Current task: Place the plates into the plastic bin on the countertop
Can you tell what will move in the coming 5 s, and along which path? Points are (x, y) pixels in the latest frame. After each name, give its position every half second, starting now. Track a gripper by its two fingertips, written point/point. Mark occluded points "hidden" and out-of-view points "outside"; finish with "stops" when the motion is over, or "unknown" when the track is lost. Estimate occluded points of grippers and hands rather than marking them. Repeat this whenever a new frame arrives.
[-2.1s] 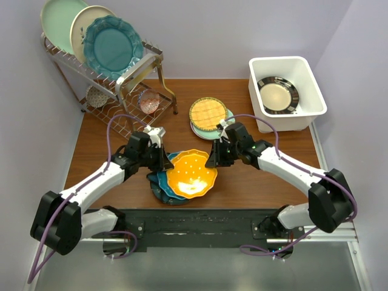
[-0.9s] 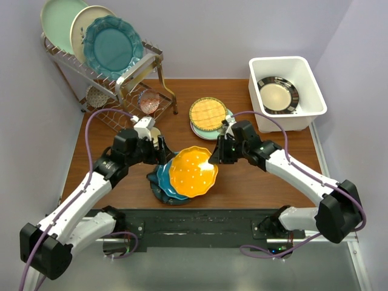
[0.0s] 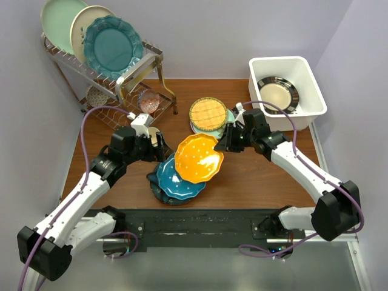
orange polka-dot plate: (199, 158) (202, 143) (209, 129) (223, 112) (243, 96) (262, 89) (278, 88) (285, 90) (285, 88) (287, 85) (282, 86)
robot's left gripper: (155, 148)/(172, 150) (156, 149)/(173, 152) (156, 149)/(173, 152) (158, 153)/(175, 156) (160, 154)/(176, 157) (162, 155)/(178, 159) (163, 156)/(178, 160) (165, 158)/(180, 162) stops
robot's right gripper: (215, 148)/(218, 148) (220, 135)/(222, 136) (227, 123)/(229, 124) (240, 111)/(242, 112) (261, 97)/(262, 99) (280, 94)/(281, 97) (293, 96)/(294, 99) (299, 102)/(299, 105) (299, 98)/(300, 100) (301, 94)/(301, 97) (296, 94)/(297, 97)

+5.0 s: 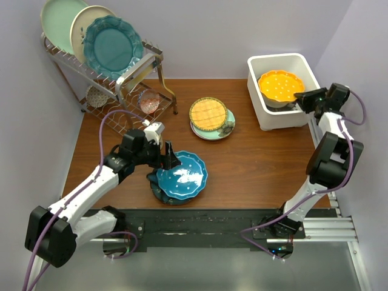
orange polka-dot plate: (281, 86) (282, 83) (279, 81) (278, 85) (276, 90) (276, 91) (276, 92) (276, 94) (277, 98) stops
robot's left gripper: (165, 159)/(180, 162) (165, 159)/(180, 163) (165, 160)/(180, 164) (166, 160)/(180, 164) (166, 160)/(180, 164) (166, 161)/(180, 164) (165, 161)/(180, 165) (165, 162)/(180, 166) (165, 162)/(180, 166) (158, 157)/(174, 160) (153, 163)/(168, 164)
robot's right gripper: (296, 94)/(296, 97) (297, 91)/(297, 94) (293, 90)/(294, 92) (291, 92)/(291, 95) (288, 97)/(289, 100) (286, 96)/(288, 102) (282, 92)/(286, 104) (285, 80)/(288, 94) (284, 73)/(288, 85) (243, 96)/(252, 104) (220, 144)/(230, 149)

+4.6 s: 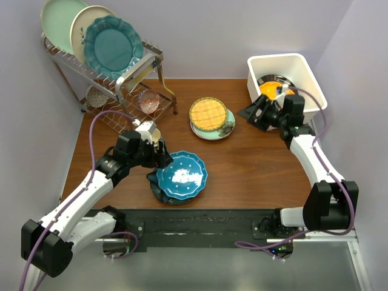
blue polka-dot plate: (182, 175) (182, 175) (182, 175) (183, 175) (183, 175) (183, 175) (185, 175) (184, 172) (184, 163) (188, 141) (198, 114)
robot's left gripper: (155, 157)/(172, 159) (154, 164)/(167, 165) (158, 167)/(164, 167) (162, 167)/(163, 167) (162, 168)/(163, 168) (156, 166)/(168, 166) (151, 164)/(167, 164) (149, 158)/(165, 158) (140, 153)/(158, 152) stops
robot's right gripper: (237, 114)/(246, 121) (215, 151)/(225, 156) (205, 165)/(213, 167) (199, 170)/(205, 172) (198, 171)/(200, 172) (198, 171)/(200, 172) (200, 171)/(202, 172) (201, 169)/(203, 170) (198, 159)/(200, 159) (206, 140)/(208, 141) (212, 116)/(214, 118)

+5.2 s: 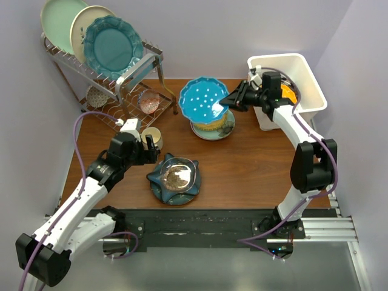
blue polka-dot plate: (204, 100) (217, 88) (237, 78) (253, 71) (263, 73) (268, 73) (272, 75) (275, 78) (278, 82) (279, 84) (277, 85)
robot's right gripper: (220, 103)/(222, 105) (233, 92)/(234, 95) (255, 80)/(256, 83) (266, 79)/(266, 82) (273, 85)/(273, 89) (277, 83)/(276, 86) (281, 84)/(280, 87) (285, 90)/(284, 93) (286, 94)/(286, 98) stops

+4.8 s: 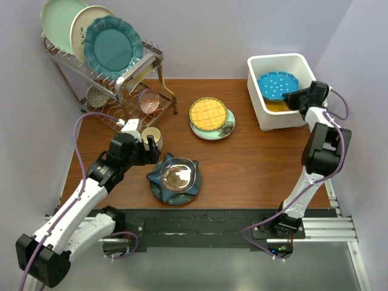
robot's right gripper: (284, 95)/(285, 98) (282, 91)/(283, 97) (279, 91)/(282, 100) (276, 94)/(280, 105) (278, 95)/(285, 107) (282, 86)/(289, 99) (281, 87)/(289, 100) (283, 90)/(291, 104) (282, 80)/(290, 93) (246, 99)/(256, 108) (217, 120)/(229, 126)

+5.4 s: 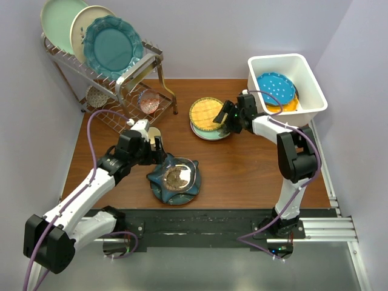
yellow woven plate: (208, 114) (207, 114) (206, 114) (205, 115) (205, 117) (208, 118) (211, 117) (213, 115) (216, 105) (222, 93) (227, 87)
robot's right gripper: (215, 121)/(227, 128) (215, 118)/(224, 124) (218, 122)/(220, 124) (219, 123)/(220, 124) (220, 121)/(221, 122) (223, 119)/(224, 119) (226, 115)/(227, 115) (229, 113)/(230, 114) (230, 104)/(231, 105) (238, 92)/(239, 93) (245, 85)/(245, 86)

